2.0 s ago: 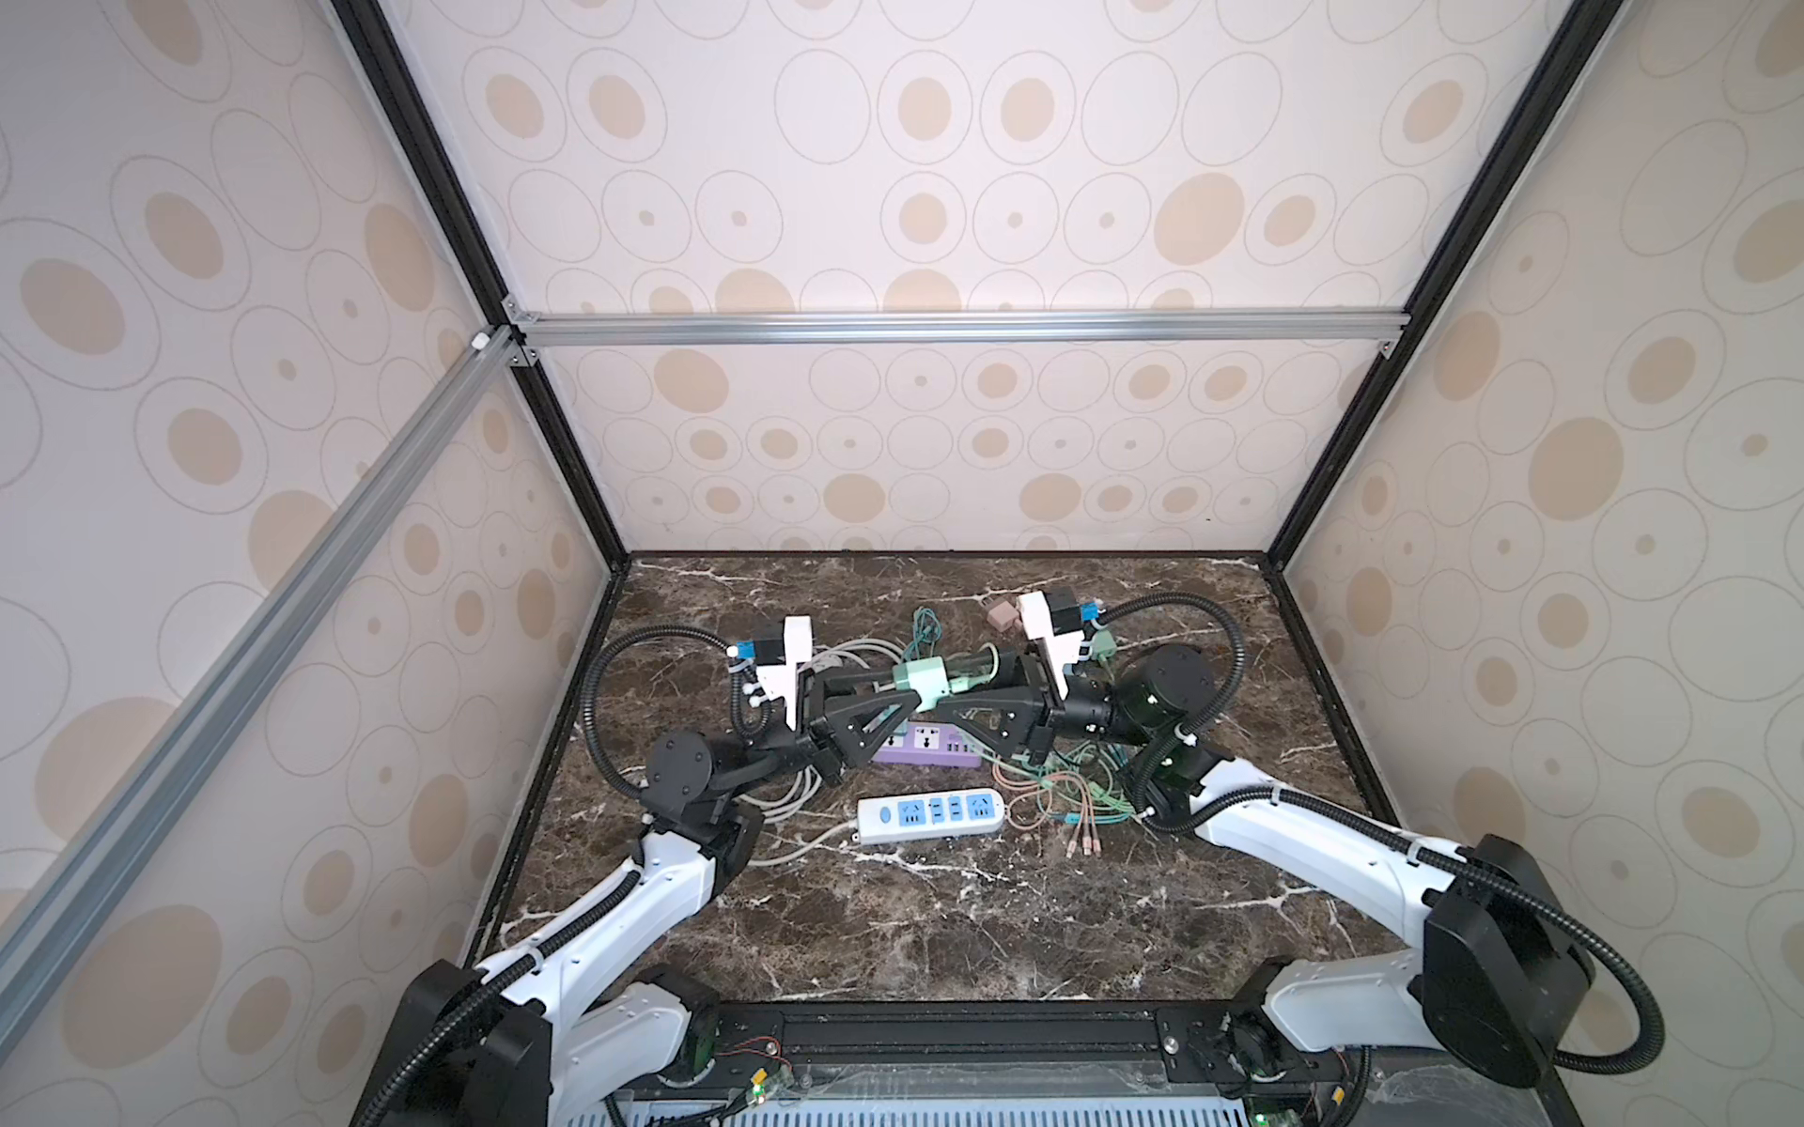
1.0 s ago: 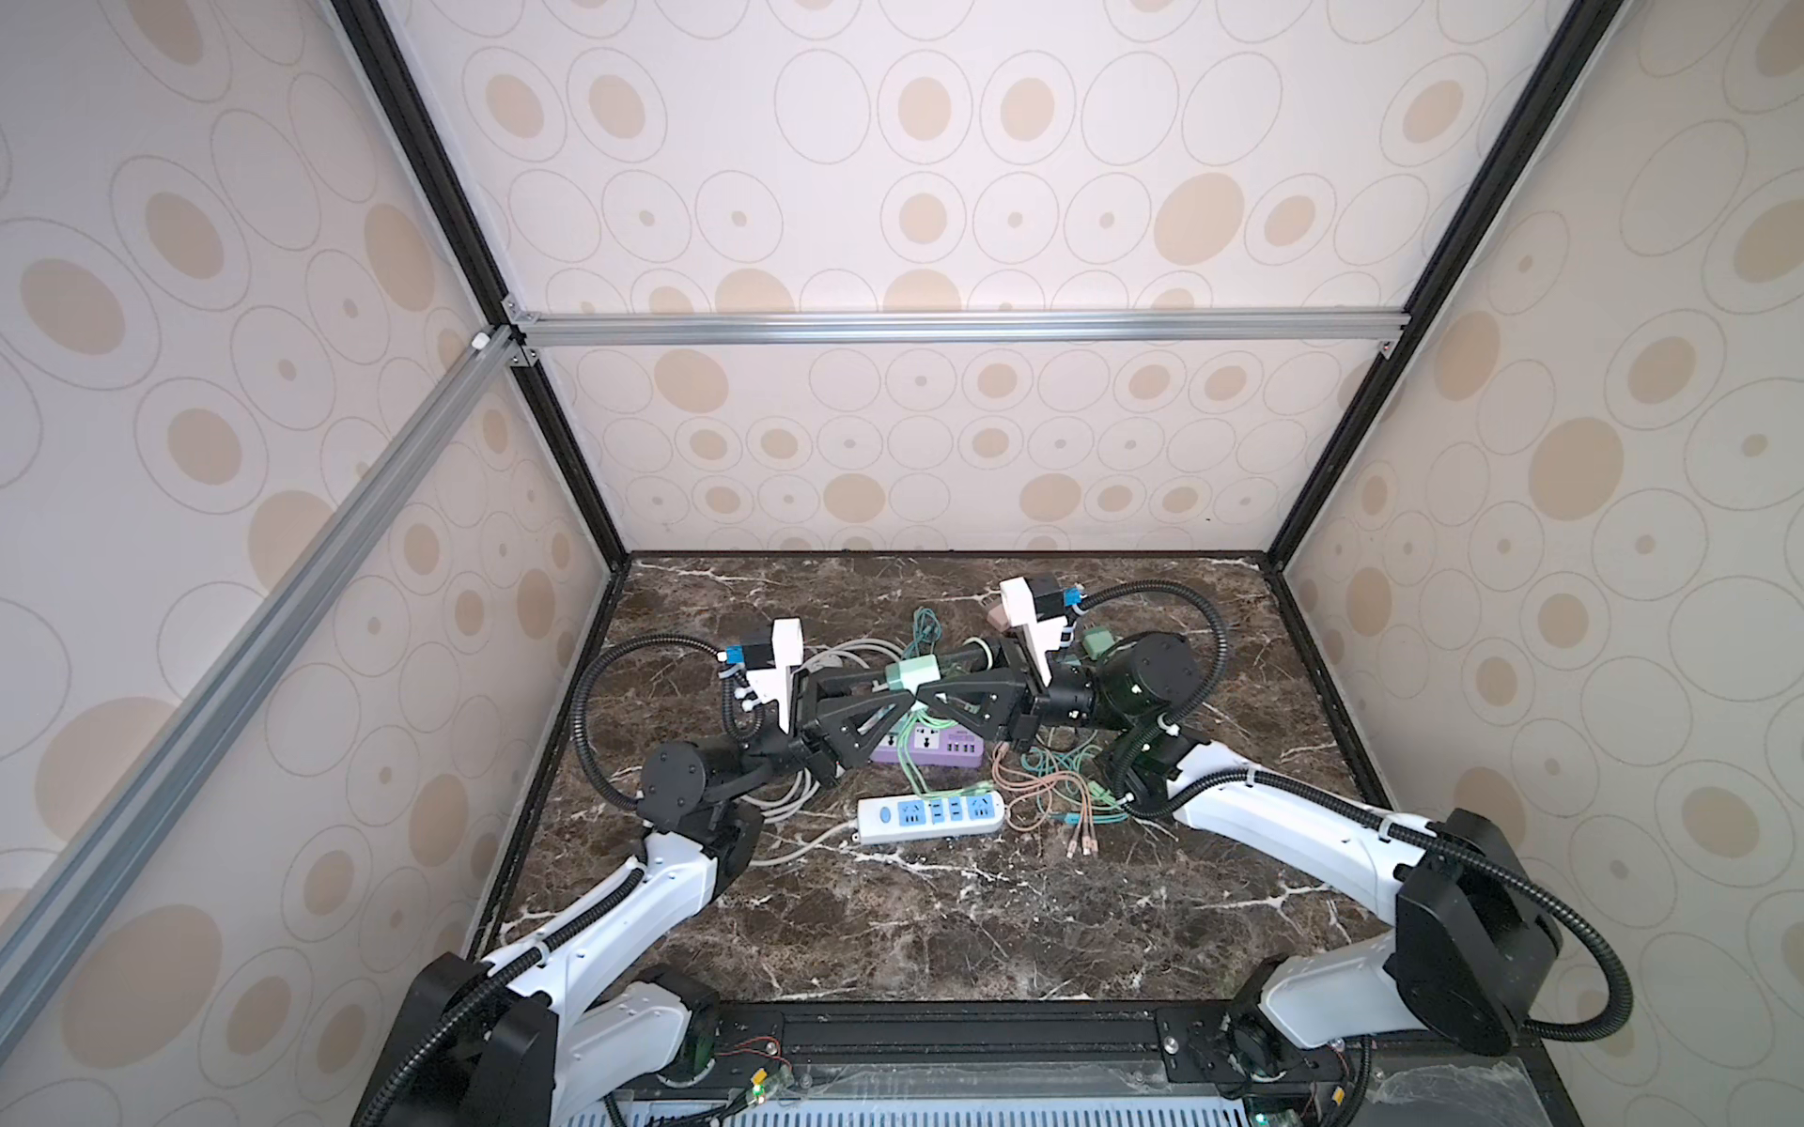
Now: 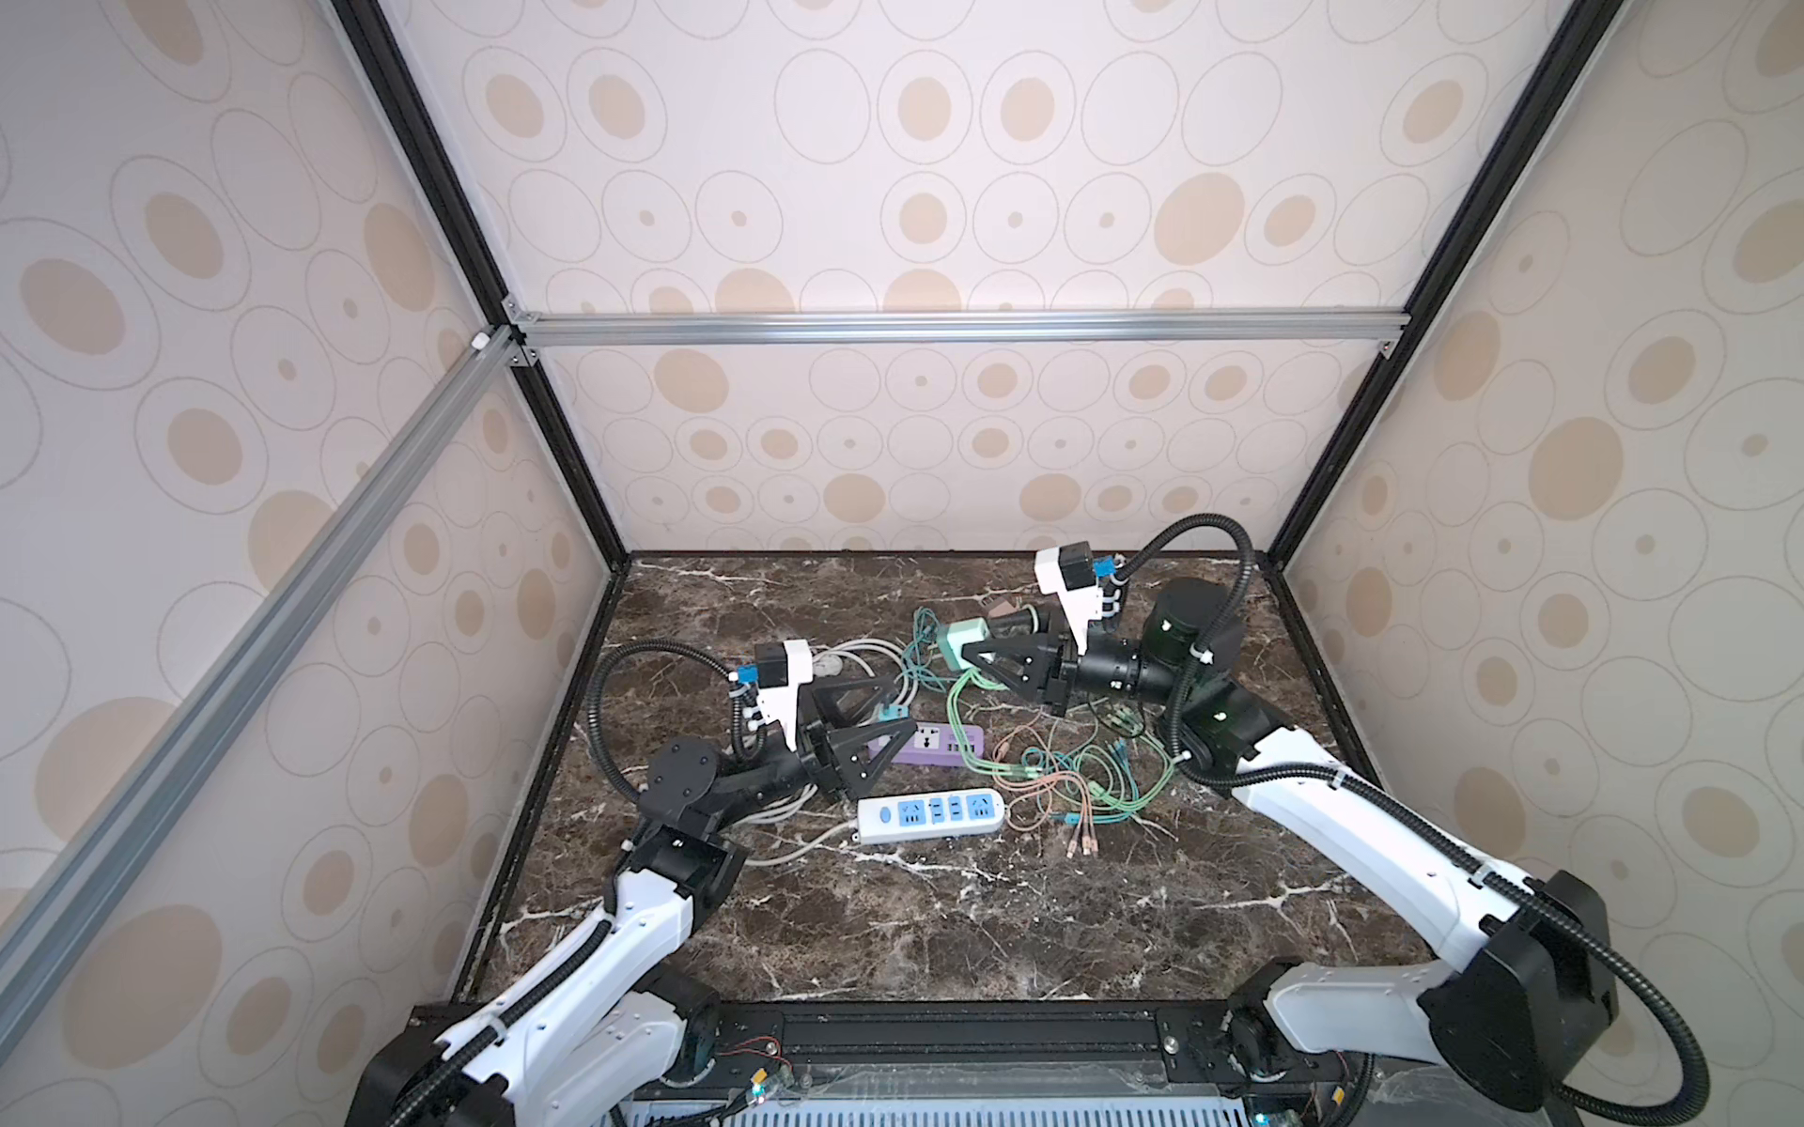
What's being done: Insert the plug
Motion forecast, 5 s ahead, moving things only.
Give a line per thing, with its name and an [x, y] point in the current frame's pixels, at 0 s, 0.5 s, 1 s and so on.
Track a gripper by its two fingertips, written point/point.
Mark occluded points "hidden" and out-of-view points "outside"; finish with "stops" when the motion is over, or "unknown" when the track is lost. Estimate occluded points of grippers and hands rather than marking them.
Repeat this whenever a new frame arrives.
light green plug: [964, 640] [970, 592] [973, 625] [973, 656] [973, 680] [952, 698] [935, 708] stops
robot's left gripper: [891, 682]/[912, 720] [848, 711]/[882, 719] [827, 735]/[858, 735] [834, 752]/[858, 748] [844, 747]/[864, 743] [852, 735]/[867, 730] stops
robot's right gripper: [965, 646]/[969, 630] [967, 596]/[975, 582] [952, 634]/[958, 621] [961, 668]/[966, 656] [967, 690]/[972, 677] [943, 713]/[947, 700] [924, 714]/[927, 700] stops

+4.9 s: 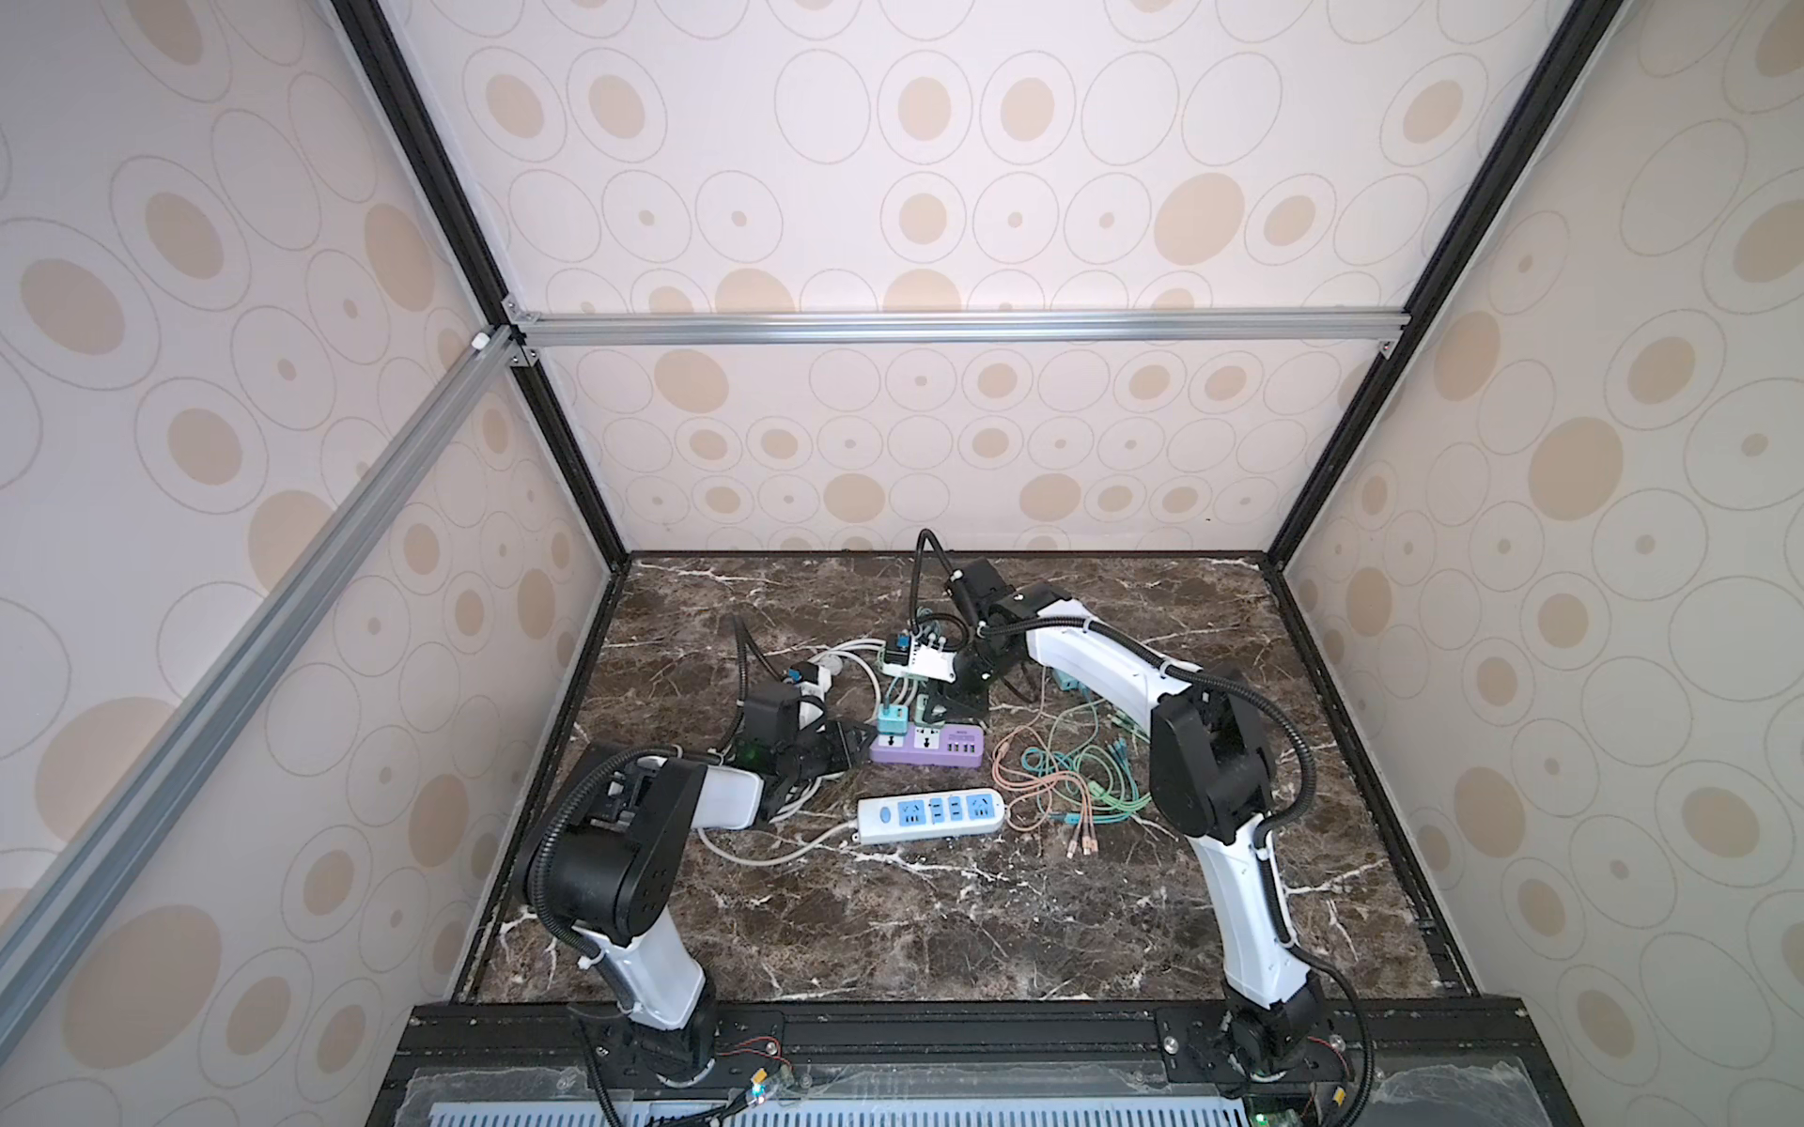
robot's left gripper: [861, 735]/[874, 731] [861, 735]/[874, 731] [861, 735]/[874, 731] [861, 735]/[874, 731] [861, 735]/[874, 732] [859, 737]/[872, 733] [839, 714]/[856, 710] [815, 717]/[838, 711] [809, 722]/[835, 716] stops
robot's right gripper: [925, 720]/[926, 705] [925, 722]/[925, 706] [924, 723]/[925, 707] [924, 736]/[925, 720] [924, 736]/[925, 720] [924, 736]/[925, 720] [923, 730]/[925, 714] [922, 725]/[926, 699] [920, 714]/[928, 679] [947, 717]/[962, 681] [1013, 696]/[1046, 669]

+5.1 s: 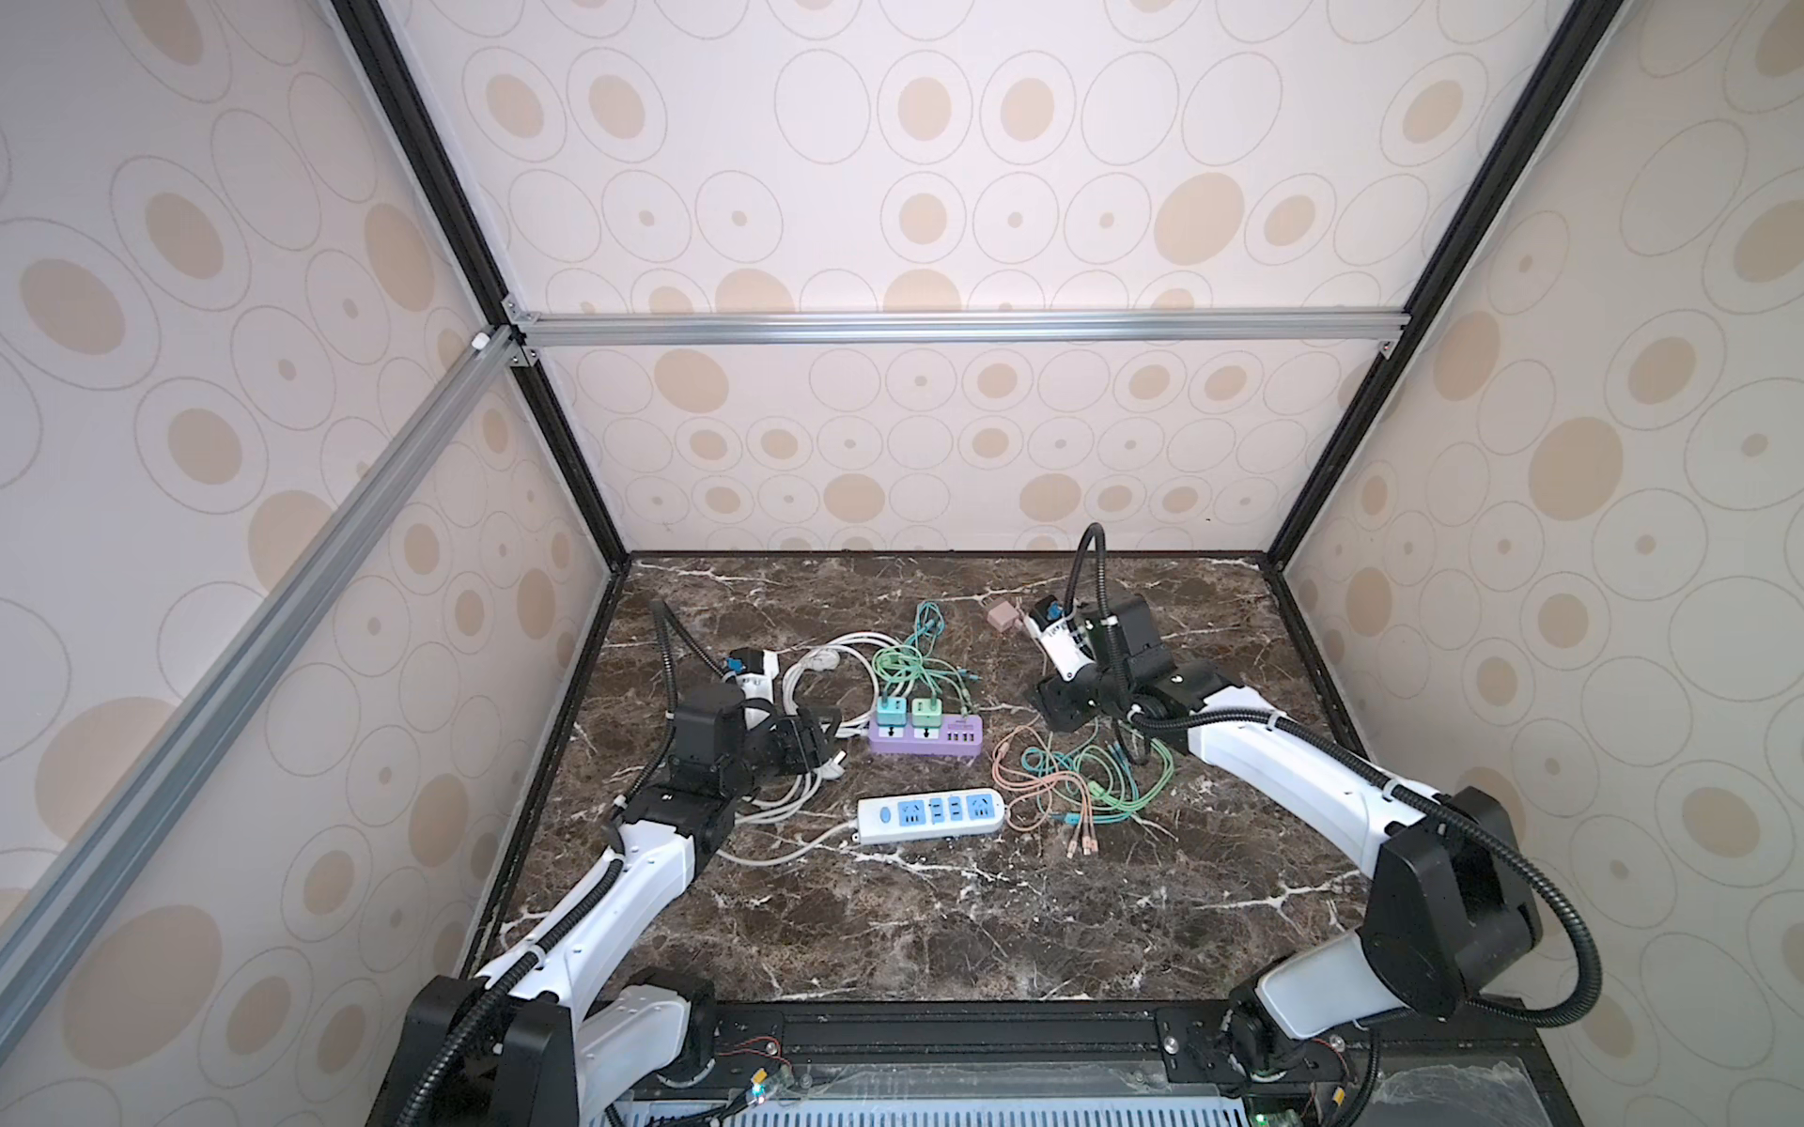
light green plug: hidden hidden [1096, 645] [1096, 645] [1096, 645] [1096, 645] [1096, 645] [1096, 645] [1096, 645] [1102, 609] [1117, 517]
robot's left gripper: [798, 720]/[838, 714] [799, 718]/[839, 712] [793, 731]/[839, 725] [784, 725]/[833, 720] [778, 735]/[829, 730] [780, 743]/[831, 736] [782, 741]/[833, 734] [792, 720]/[843, 712] [798, 711]/[847, 703] [813, 706]/[859, 701] [832, 689]/[874, 688]
robot's right gripper: [1028, 695]/[1063, 671] [1092, 675]/[1132, 664] [1107, 653]/[1146, 648] [1095, 635]/[1129, 629] [1087, 653]/[1120, 647] [1085, 665]/[1115, 659] [1084, 659]/[1112, 652] [1082, 658]/[1111, 650] [1078, 652]/[1098, 647] [1090, 619]/[1112, 611] [1102, 538]/[1129, 525]

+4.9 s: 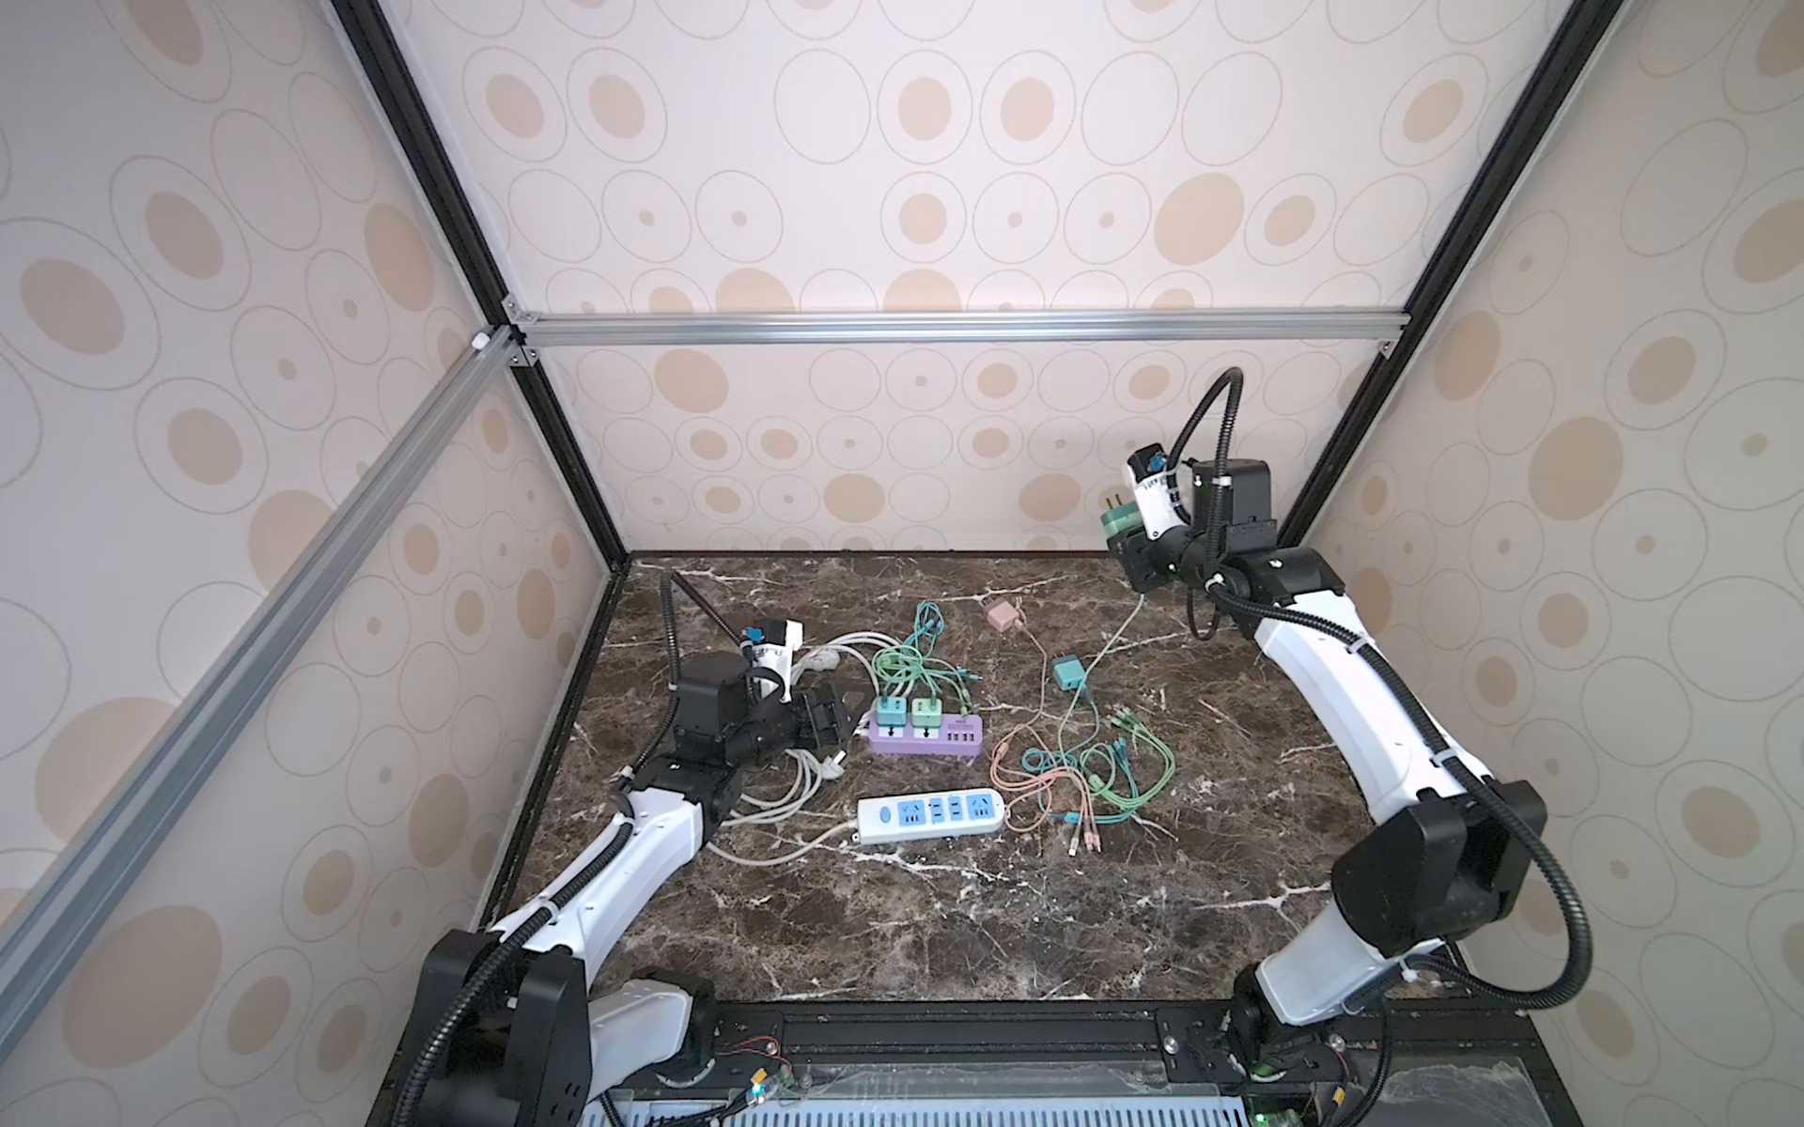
light green plug: [1122, 521] [1096, 502] [1036, 575] [975, 649] [941, 690] [946, 682] [950, 672] [949, 654] [944, 654] [944, 659] [943, 670]
robot's left gripper: [829, 693]/[871, 691] [843, 678]/[881, 679] [870, 655]/[894, 667] [923, 687]/[933, 711] [934, 695]/[941, 709] [936, 696]/[941, 702] [933, 665]/[939, 672] [933, 648]/[937, 657] [928, 653]/[929, 665] stops
robot's right gripper: [1112, 542]/[1139, 531] [1086, 524]/[1115, 503] [996, 663]/[1010, 629] [959, 710]/[967, 673] [949, 717]/[956, 681] [953, 717]/[961, 681] [976, 733]/[1006, 673] [962, 715]/[973, 690] [948, 676]/[948, 650] [939, 673]/[938, 654] [930, 667]/[931, 655]

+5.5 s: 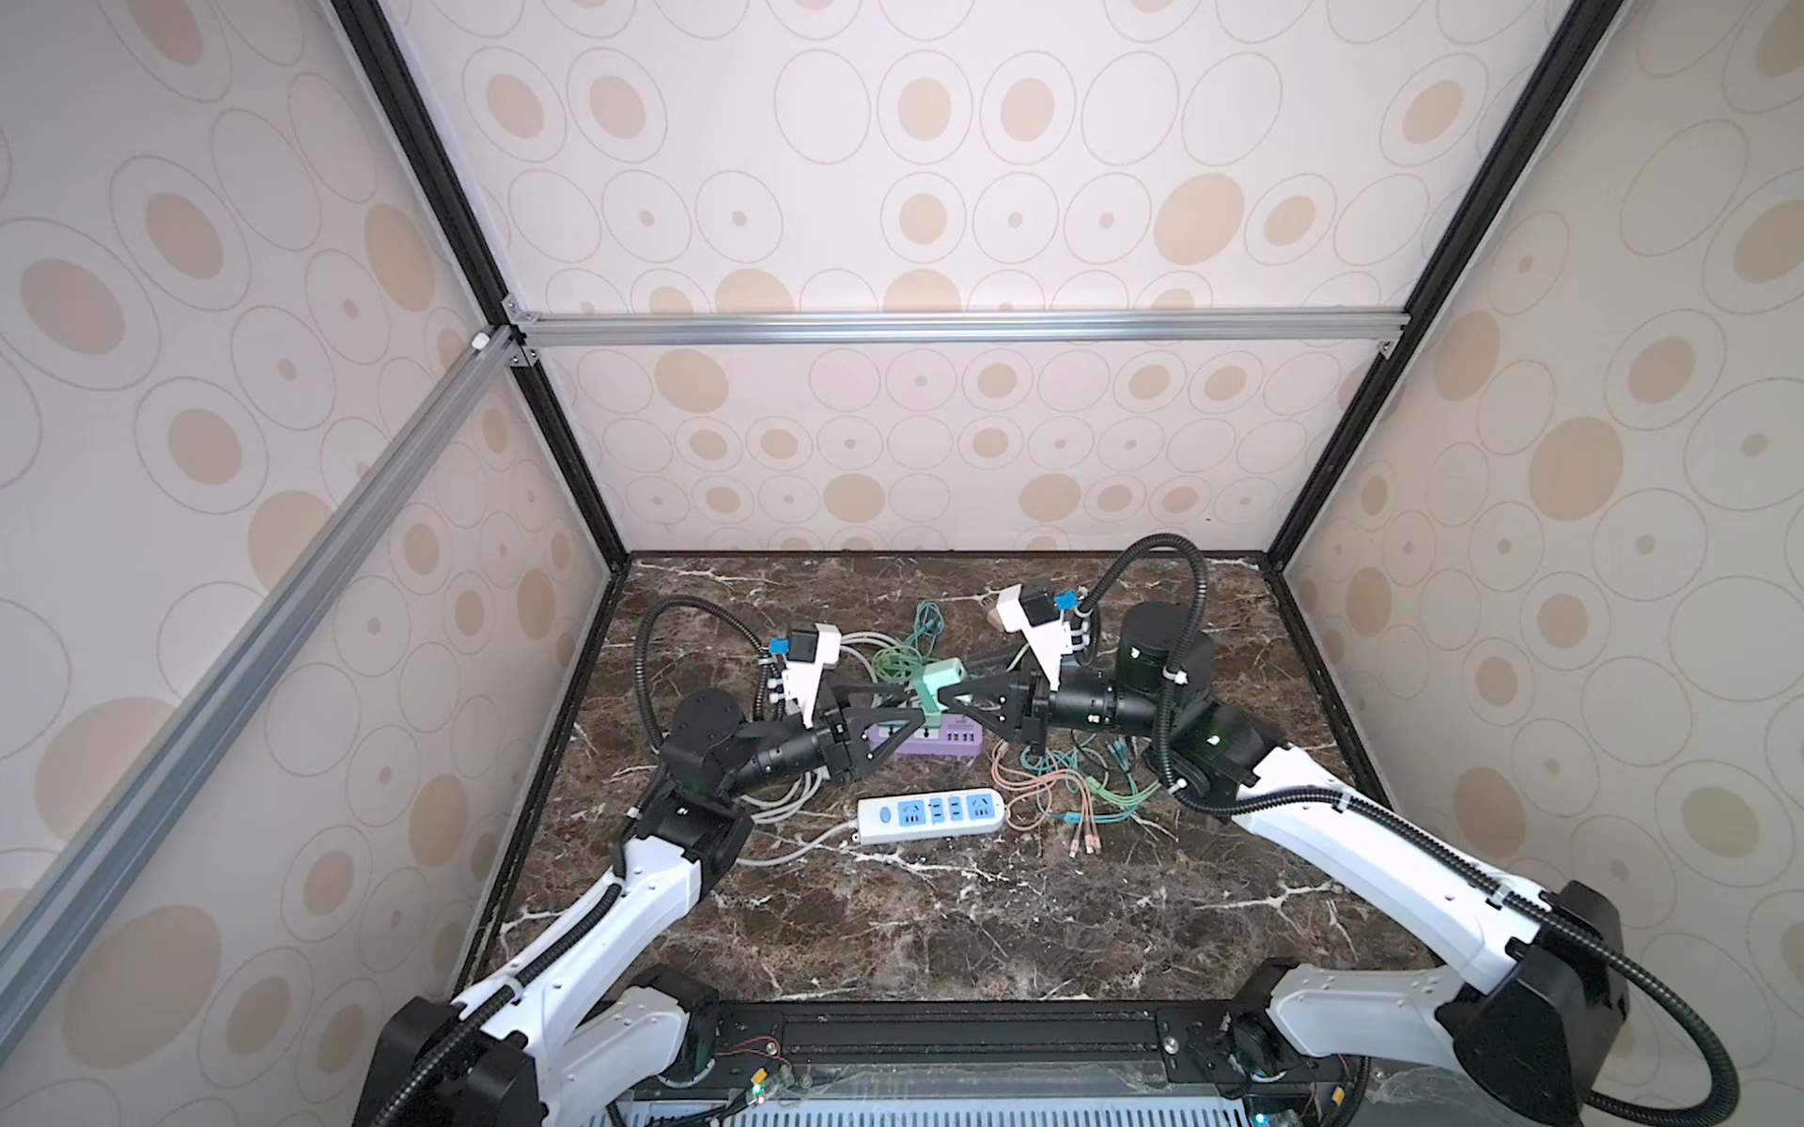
light green plug: [942, 682] [958, 696] [927, 758] [924, 773] [920, 788] [916, 803] stops
robot's left gripper: [905, 691]/[920, 713] [852, 739]/[882, 743] [830, 802]/[859, 798] [838, 809]/[862, 805] stops
robot's right gripper: [941, 690]/[946, 675] [958, 706]/[964, 688] [928, 769]/[931, 750] [924, 800]/[925, 782] [922, 809]/[921, 790] stops

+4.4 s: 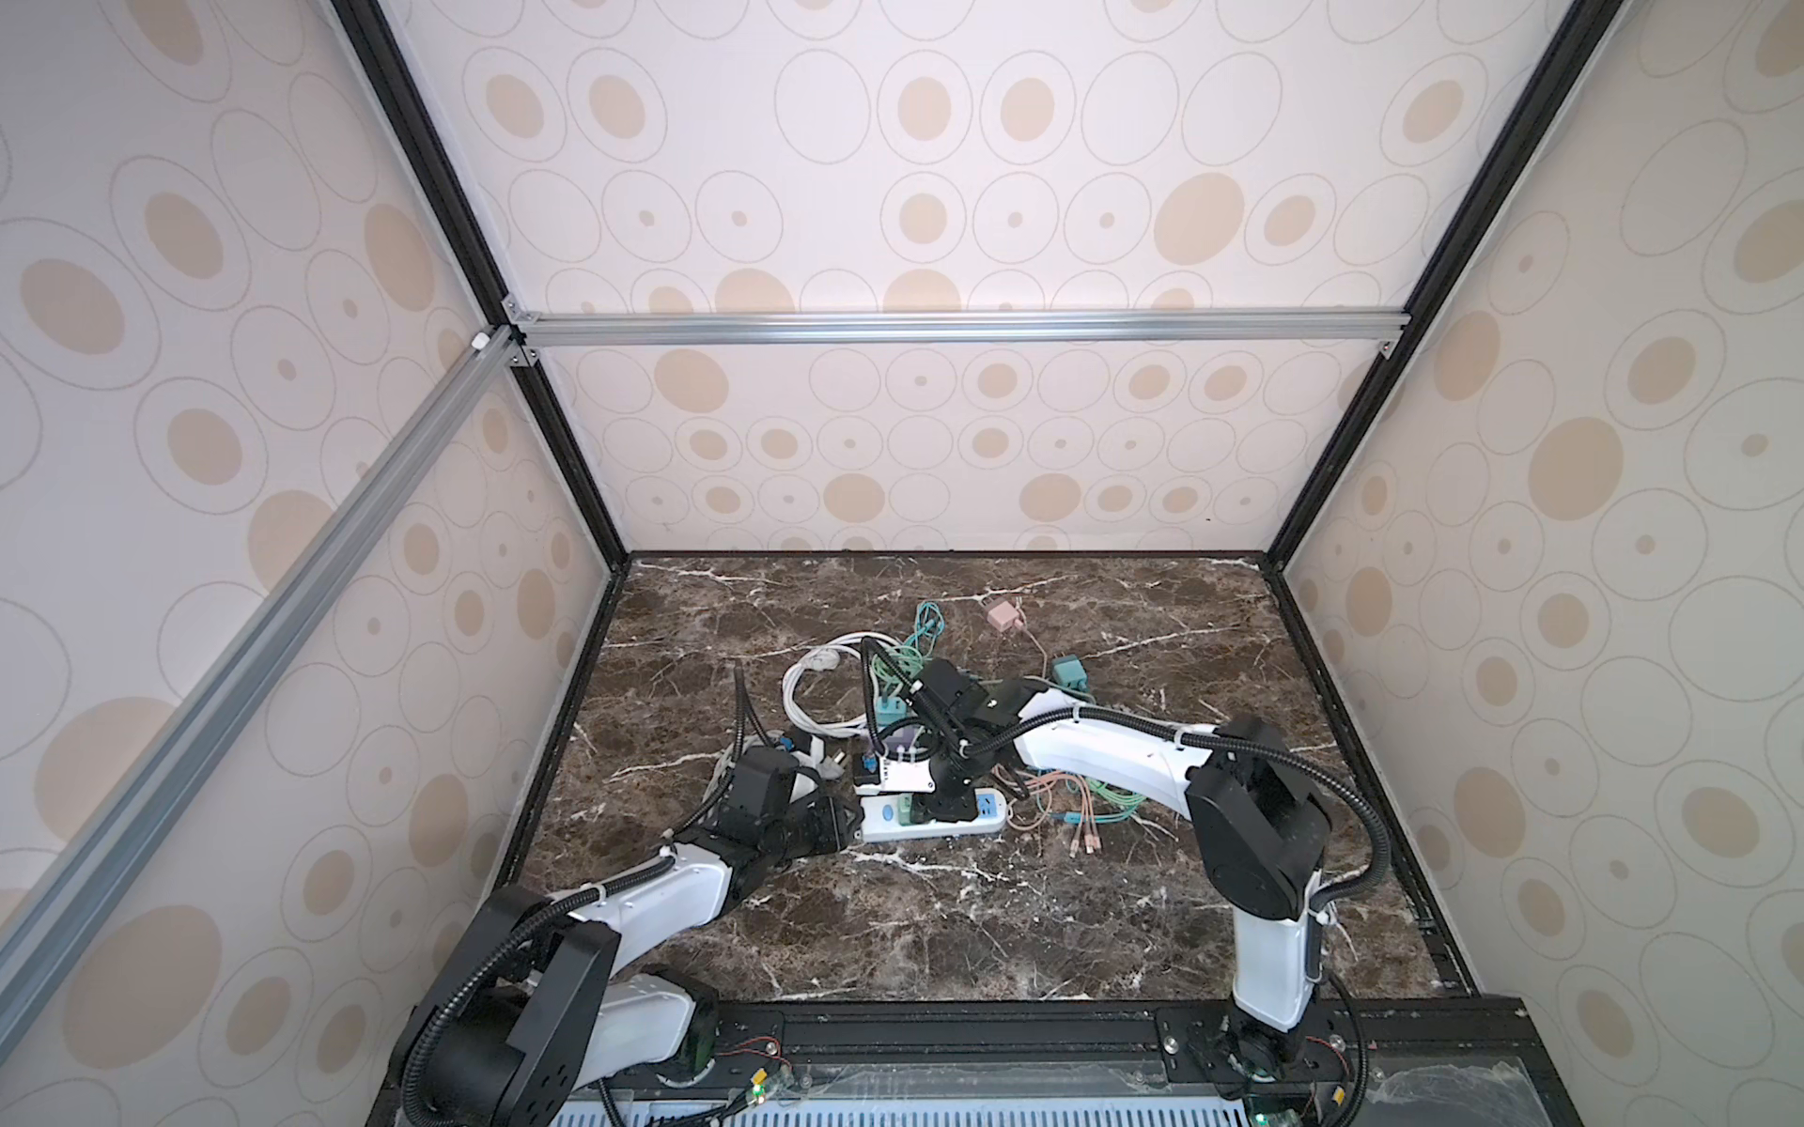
robot's left gripper: [847, 818]/[863, 815] [847, 818]/[863, 815] [841, 814]/[860, 811] [838, 801]/[861, 797] [831, 781]/[861, 778] [826, 766]/[857, 762] [822, 763]/[854, 759] [803, 748]/[851, 744] [792, 744]/[843, 739] stops
robot's right gripper: [915, 817]/[914, 799] [916, 817]/[914, 798] [914, 816]/[914, 797] [907, 805]/[909, 772] [919, 815]/[923, 775] [939, 814]/[942, 767] [973, 718]/[993, 684] [1002, 633]/[1032, 614] [989, 614]/[1015, 598] stops

